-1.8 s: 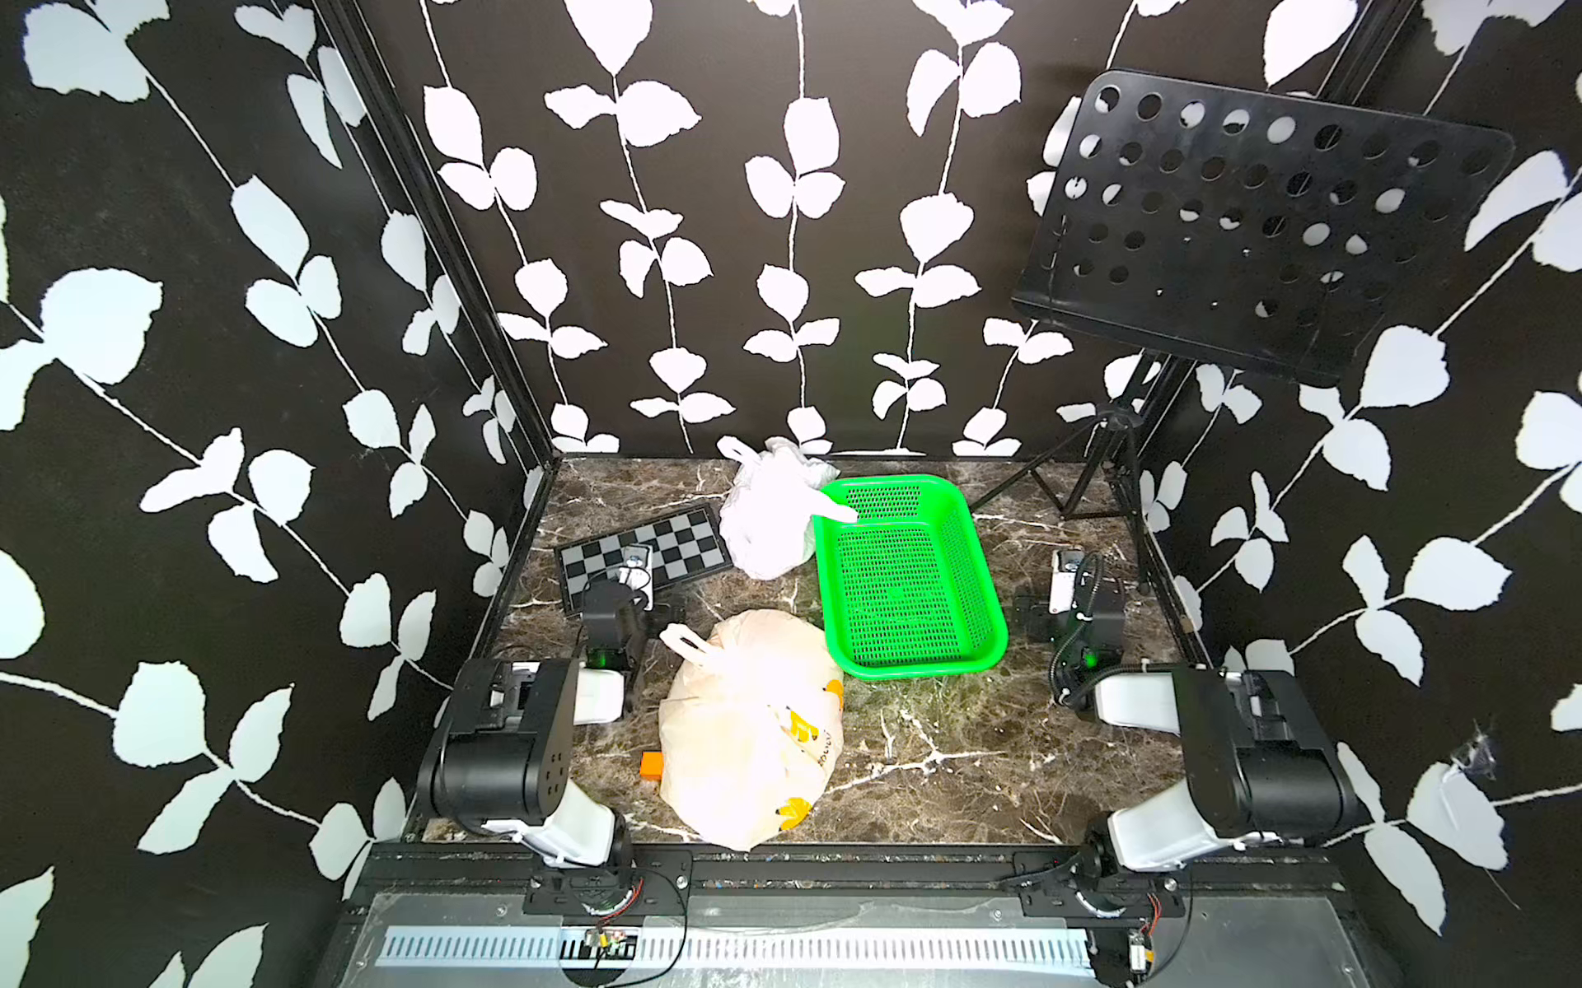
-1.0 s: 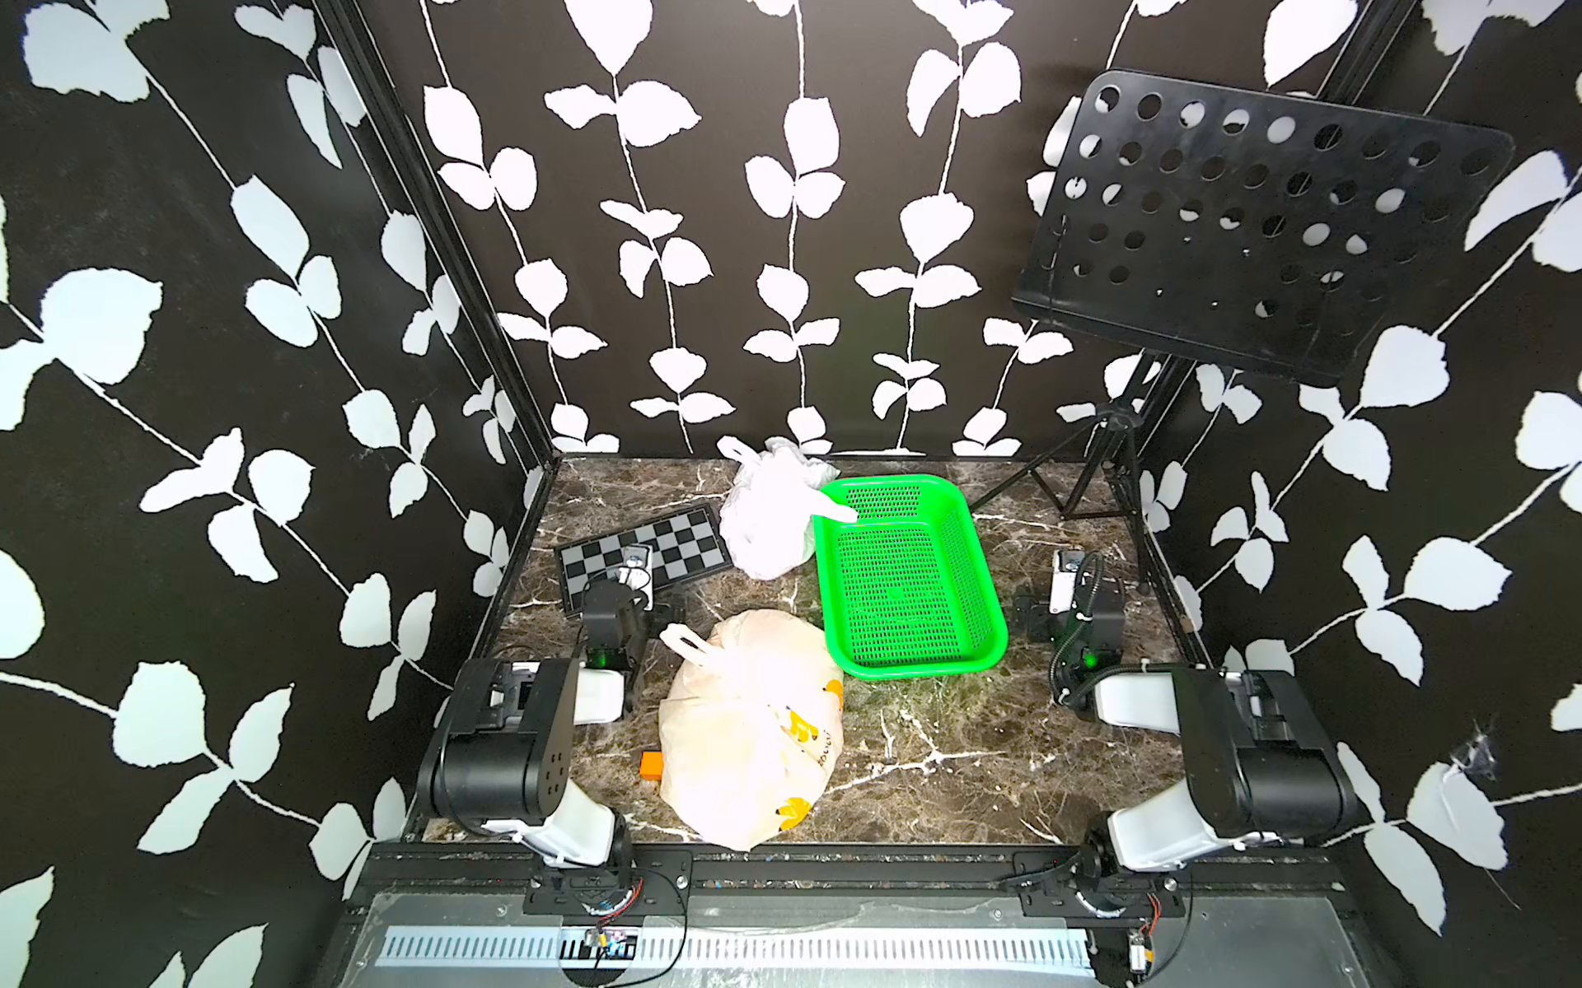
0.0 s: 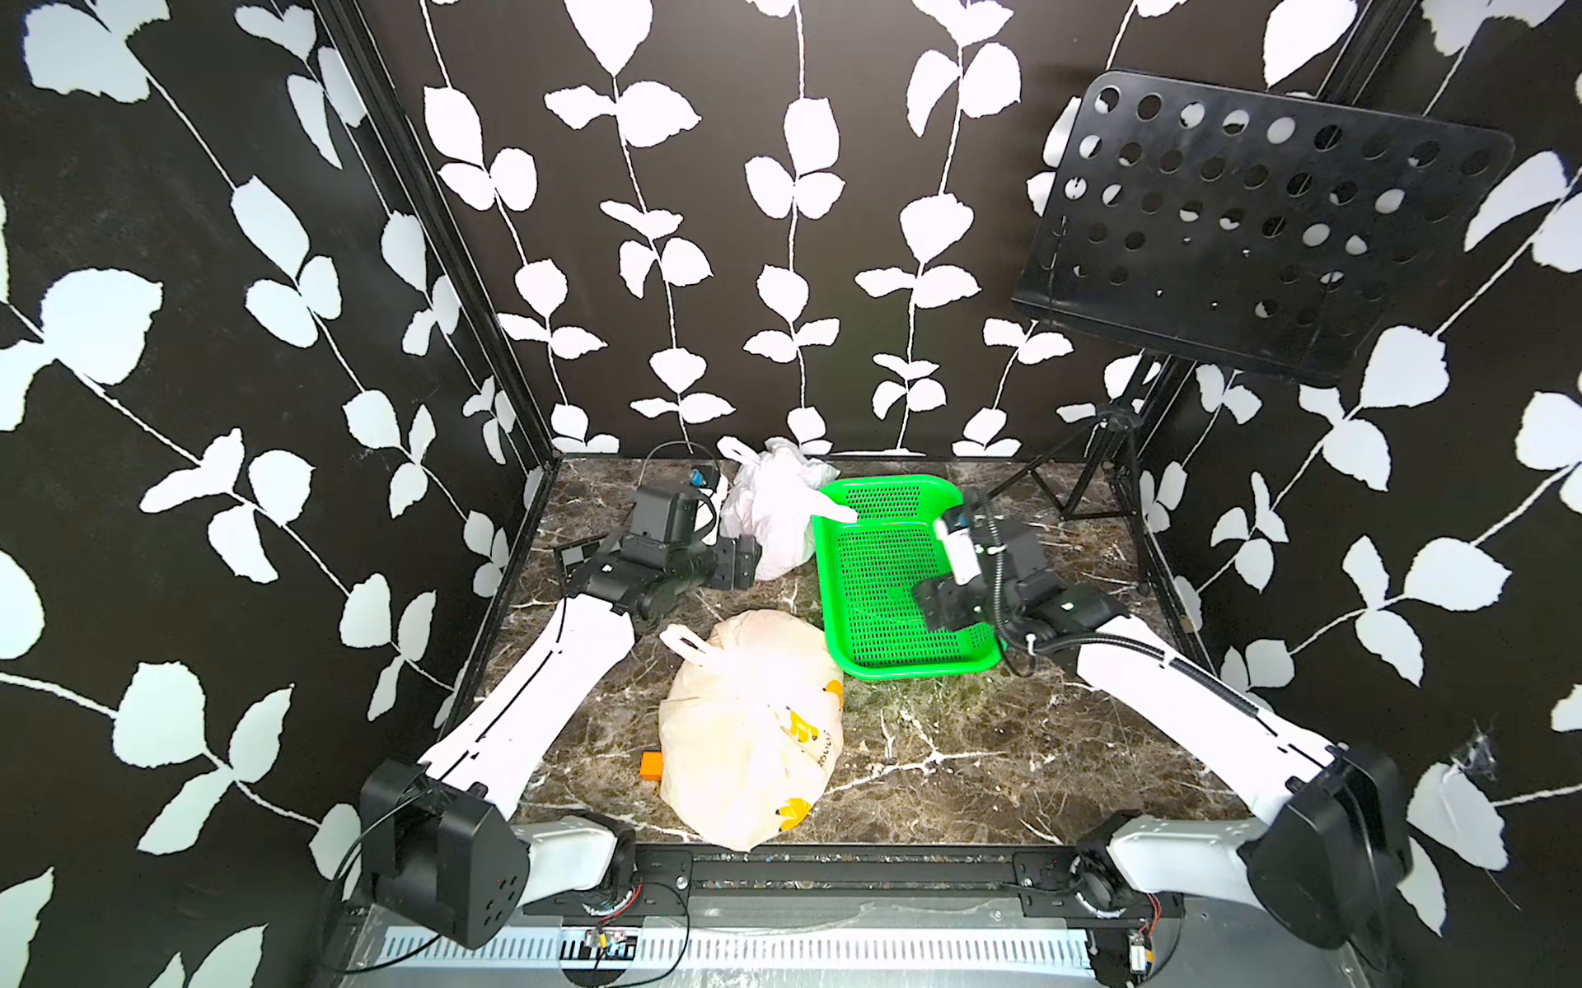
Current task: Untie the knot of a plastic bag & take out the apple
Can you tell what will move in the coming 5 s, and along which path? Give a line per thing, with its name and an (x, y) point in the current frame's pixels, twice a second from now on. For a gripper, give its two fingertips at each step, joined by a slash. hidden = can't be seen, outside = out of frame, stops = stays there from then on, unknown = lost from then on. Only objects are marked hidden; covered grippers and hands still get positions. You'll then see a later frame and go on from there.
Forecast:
cream plastic bag with banana print: (749, 726) (747, 692) (745, 657) (745, 629) (747, 625) stops
left gripper: (751, 541)/(749, 578) (742, 572)/(738, 604) (732, 603)/(728, 629) (732, 623)/(727, 643) (761, 604)/(757, 617) (737, 601)/(735, 614) (692, 602)/(691, 620) (751, 590)/(743, 621) (734, 593)/(726, 614) (696, 572)/(692, 587) (699, 571)/(695, 584)
right gripper: (917, 588)/(932, 625) (869, 586)/(882, 614) (820, 584)/(831, 604) (781, 581)/(790, 593) (782, 576)/(789, 586) (801, 576)/(808, 586) (829, 557)/(834, 567) (824, 551)/(829, 561) (828, 554)/(833, 564) (843, 558)/(853, 579) (801, 551)/(824, 582)

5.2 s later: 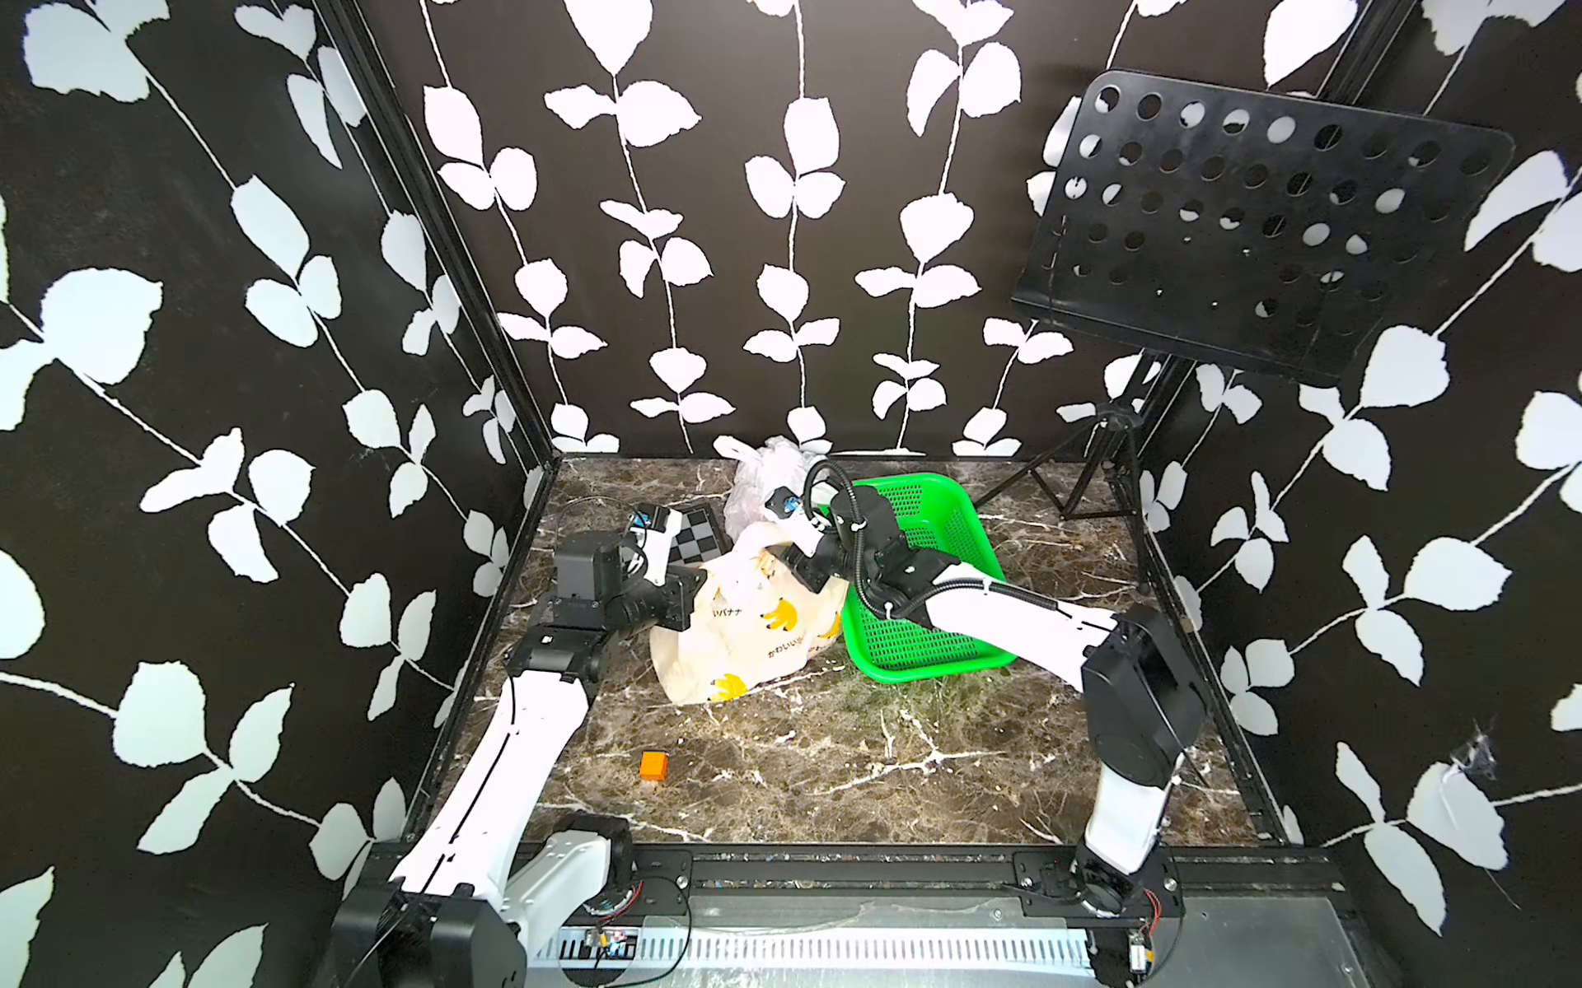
cream plastic bag with banana print: (747, 617) (754, 596) (756, 583) (750, 583) (743, 583) (740, 582) (733, 578) (687, 566) (682, 575) (678, 585) (680, 595)
left gripper: (704, 573)/(700, 585) (694, 579)/(690, 593) (693, 567)/(690, 585) (709, 526)/(703, 553) (725, 486)/(716, 521) (736, 463)/(726, 500) (720, 461)/(712, 487) (648, 430)/(653, 440) (660, 446)/(665, 455) (672, 459)/(677, 466) (679, 459)/(684, 466)
right gripper: (769, 548)/(798, 580) (800, 521)/(814, 539) (815, 507)/(820, 516) (808, 513)/(813, 522) (800, 520)/(805, 528) (796, 524)/(801, 531) (797, 524)/(805, 537) (801, 529)/(823, 566) (754, 511)/(778, 551) (714, 493)/(738, 535) (705, 479)/(723, 513)

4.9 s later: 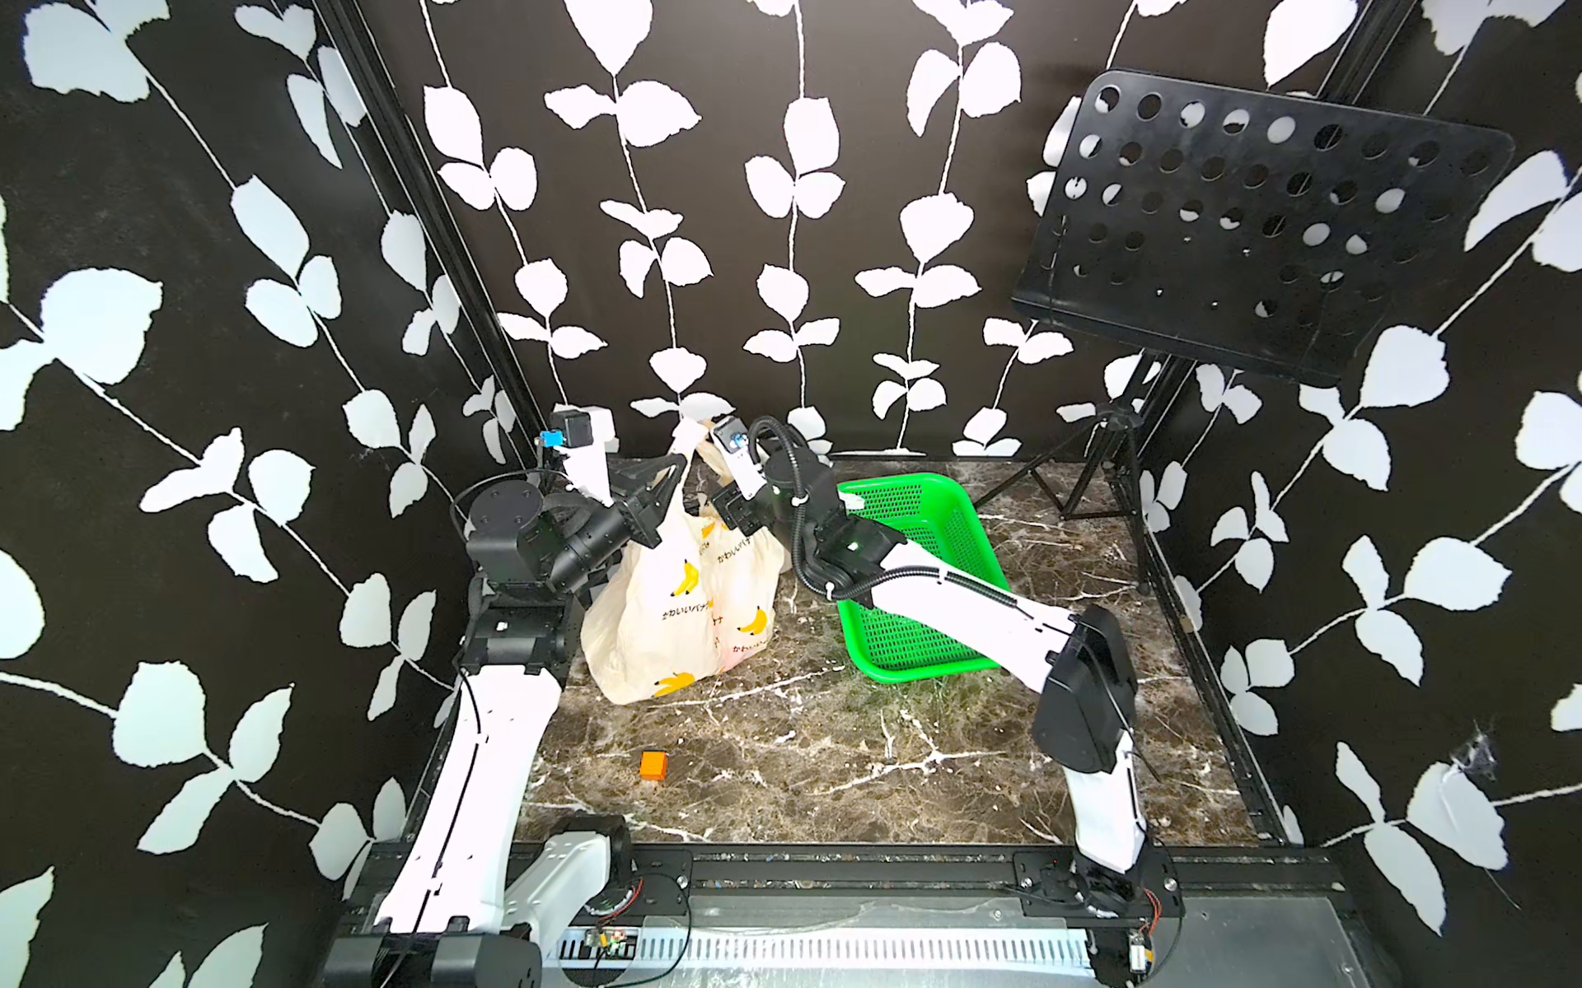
cream plastic bag with banana print: (680, 595) (682, 595) (729, 494) (729, 551) (726, 574) (736, 576) (743, 578) (750, 588) stops
left gripper: (680, 457)/(685, 464) (675, 467)/(680, 474) (621, 466)/(629, 476) (628, 553)/(635, 563) (657, 560)/(659, 592) (779, 562)/(754, 602) (768, 580)/(763, 612) (767, 590)/(762, 624) (761, 569)/(763, 604) (775, 573)/(775, 608) (785, 579)/(781, 611)
right gripper: (702, 479)/(722, 519) (719, 477)/(727, 489) (747, 338)/(755, 348) (751, 447)/(759, 457) (779, 518)/(784, 526) (792, 530)/(797, 537) (810, 552)/(815, 559) (818, 594)/(823, 601) (819, 612)/(824, 620) (818, 620)/(823, 628) (819, 638)/(824, 645)

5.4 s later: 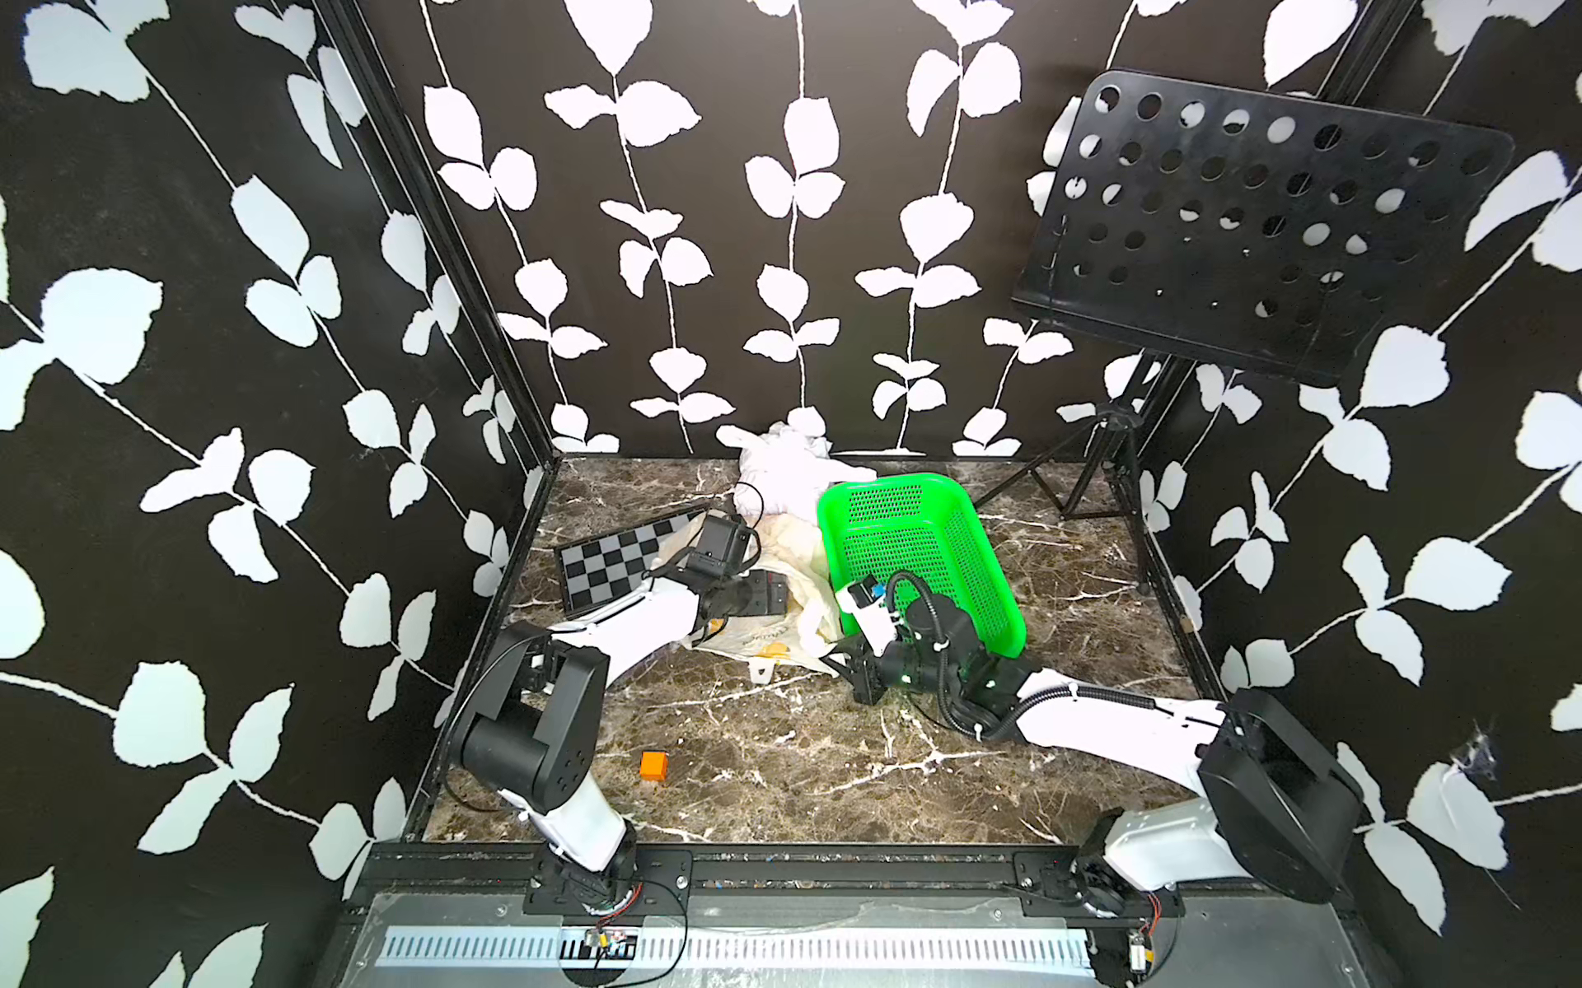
red apple: hidden hidden hidden (788, 567) (824, 545) (860, 523) (868, 538) (870, 557) (876, 566) stops
left gripper: (788, 580)/(784, 610) (791, 587)/(786, 614) (792, 581)/(784, 613) (808, 559)/(796, 593) (844, 535)/(832, 568) (880, 511)/(868, 543) (891, 497)/(876, 528) (873, 498)/(857, 528) (821, 535)/(808, 569) (794, 569)/(783, 605) (782, 571)/(771, 606)
right gripper: (821, 655)/(826, 662) (832, 661)/(837, 669) (834, 644)/(838, 652) (837, 628)/(842, 636) (835, 637)/(840, 644) (833, 645)/(838, 653) (833, 643)/(838, 651) (834, 632)/(839, 639) (831, 602)/(835, 609) (822, 573)/(827, 580) (817, 564)/(822, 572)

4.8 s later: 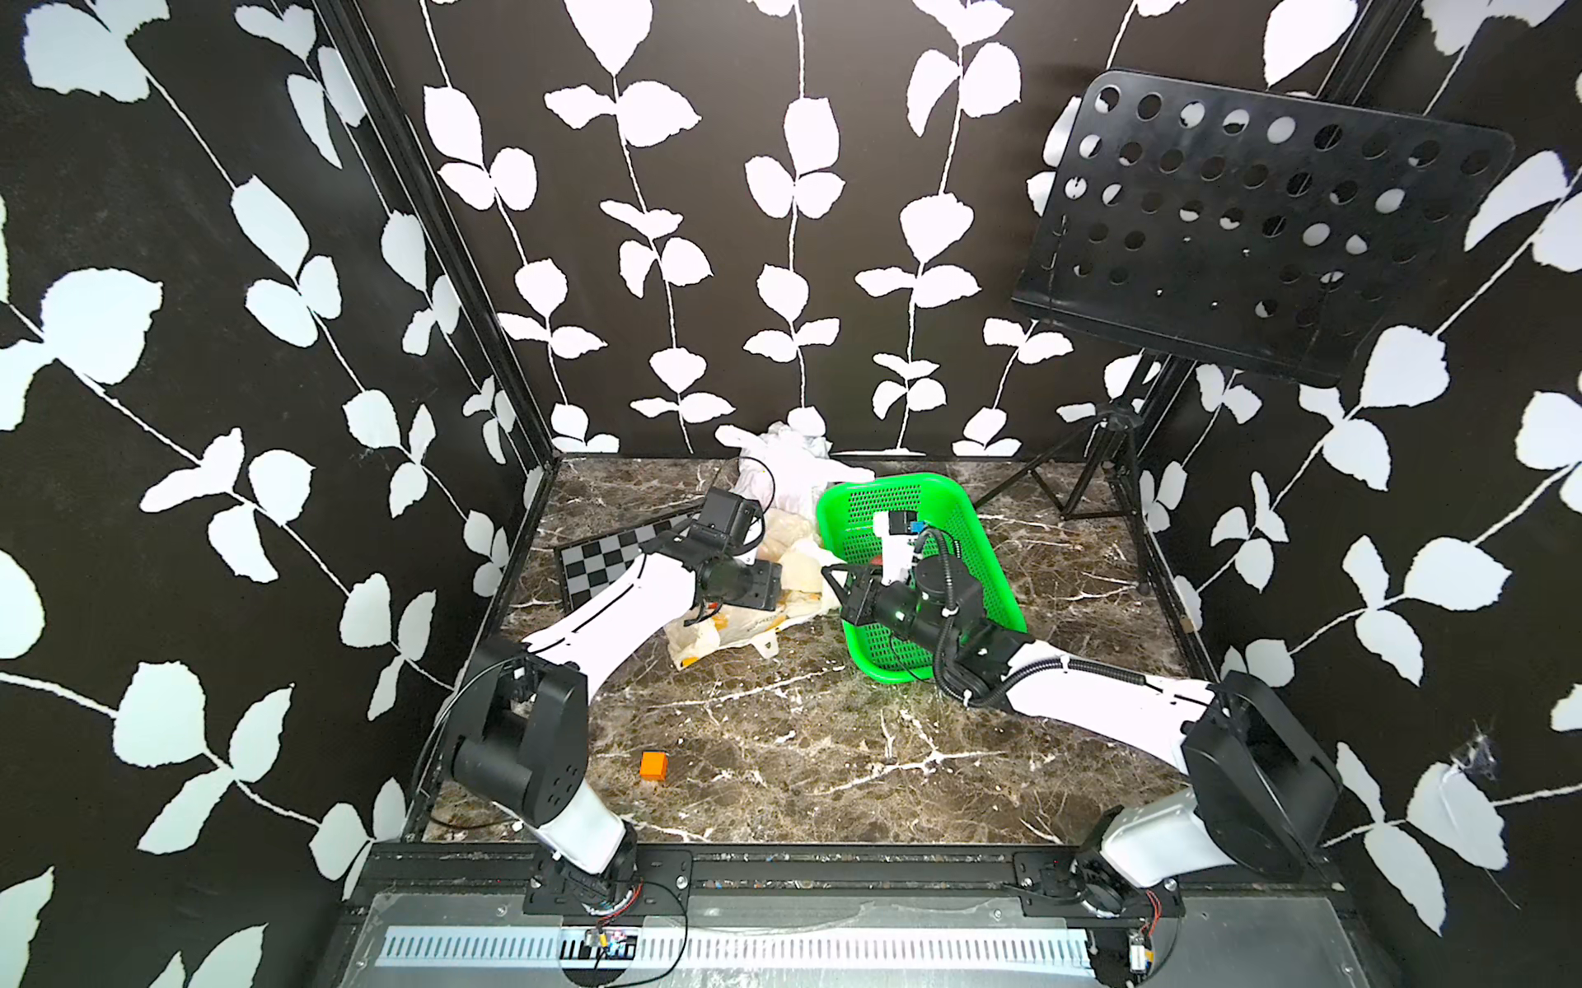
red apple: hidden (719, 595) hidden hidden (759, 571) hidden hidden hidden hidden (749, 567) (759, 573)
left gripper: (781, 571)/(774, 608) (785, 573)/(771, 608) (794, 589)/(782, 626) (782, 576)/(773, 613) (772, 546)/(764, 581) (782, 548)/(772, 584) (796, 561)/(786, 598) (795, 560)/(787, 597) (780, 540)/(770, 577) (759, 532)/(751, 567) (750, 565)/(770, 591)
right gripper: (821, 566)/(826, 573) (814, 561)/(819, 569) (818, 550)/(823, 557) (816, 559)/(821, 567) (818, 566)/(823, 574) (822, 546)/(827, 554) (827, 527)/(832, 534) (827, 524)/(832, 532) (826, 526)/(831, 533) (823, 522)/(828, 530) (823, 508)/(828, 516)

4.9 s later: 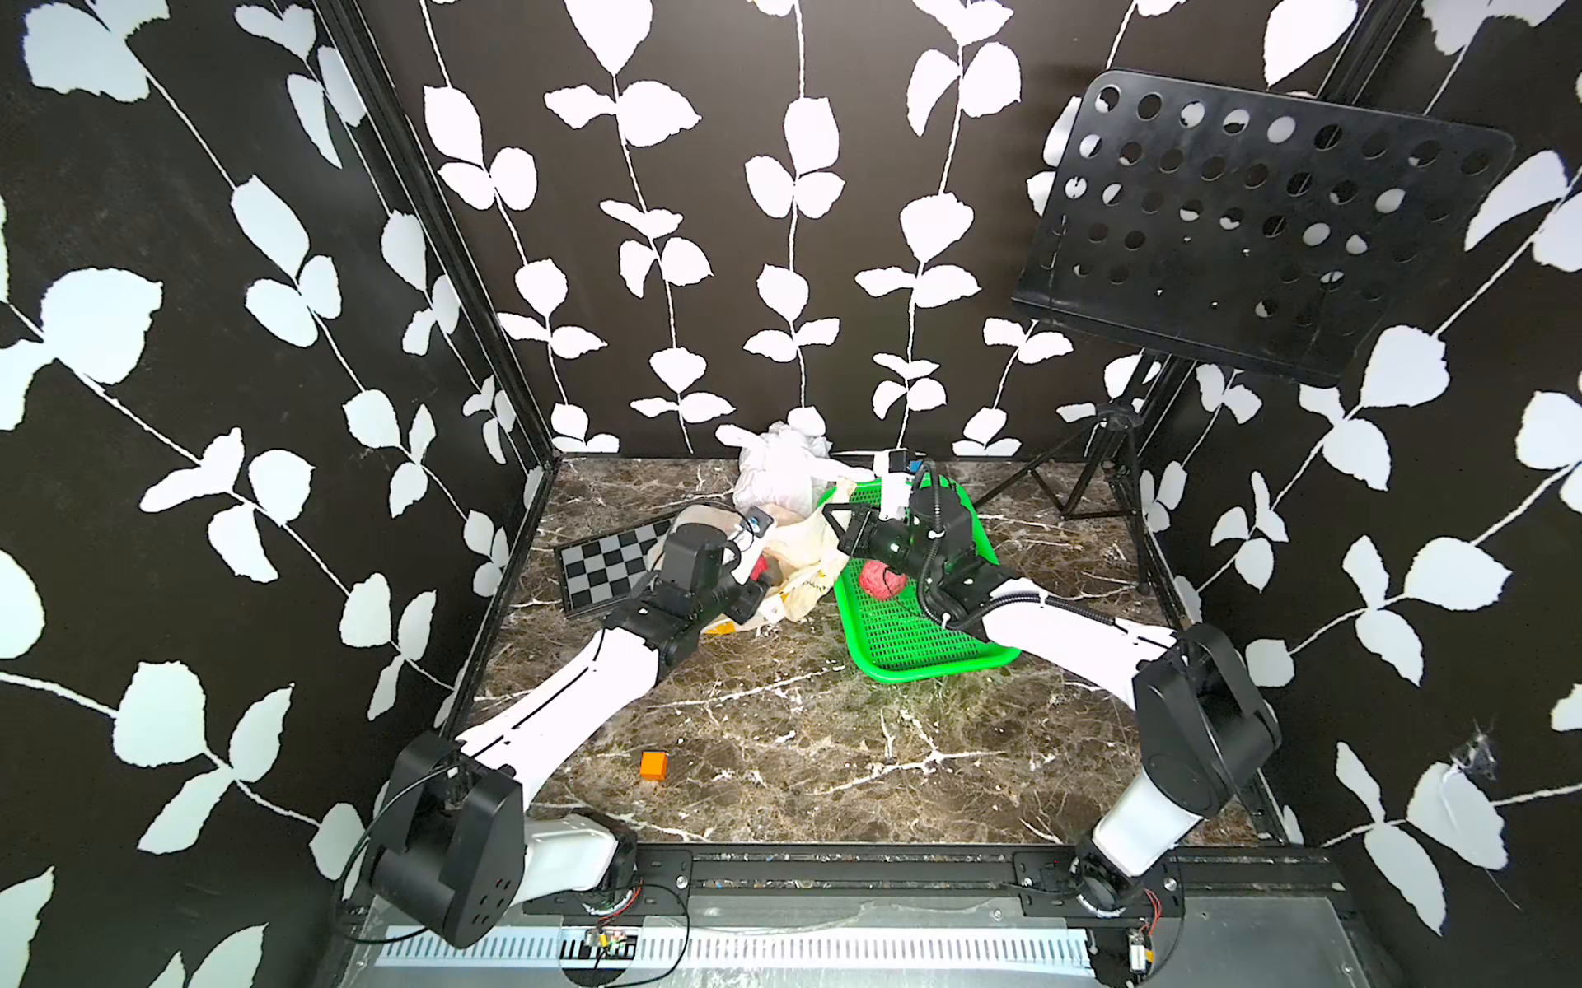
cream plastic bag with banana print: (754, 568) (751, 568) (752, 569) (753, 570) (754, 571) (752, 573) (751, 577) (744, 585) (737, 593) (734, 605) (749, 611)
red apple: (759, 573) hidden hidden hidden hidden (734, 571) (748, 578) (761, 576) (764, 536) (806, 459) (851, 507)
left gripper: (749, 563)/(769, 590) (756, 571)/(776, 593) (767, 566)/(772, 591) (777, 561)/(769, 589) (784, 563)/(765, 593) (780, 558)/(760, 589) (771, 579)/(755, 614) (786, 580)/(761, 613) (788, 531)/(764, 563) (831, 457)/(811, 496) (878, 496)/(858, 523)
right gripper: (823, 506)/(828, 514) (823, 516)/(828, 524) (822, 522)/(827, 529) (821, 528)/(826, 535) (821, 531)/(826, 538) (821, 531)/(826, 538) (823, 517)/(828, 525) (826, 509)/(831, 516) (831, 531)/(835, 538) (821, 568)/(826, 576) (827, 583)/(832, 590)

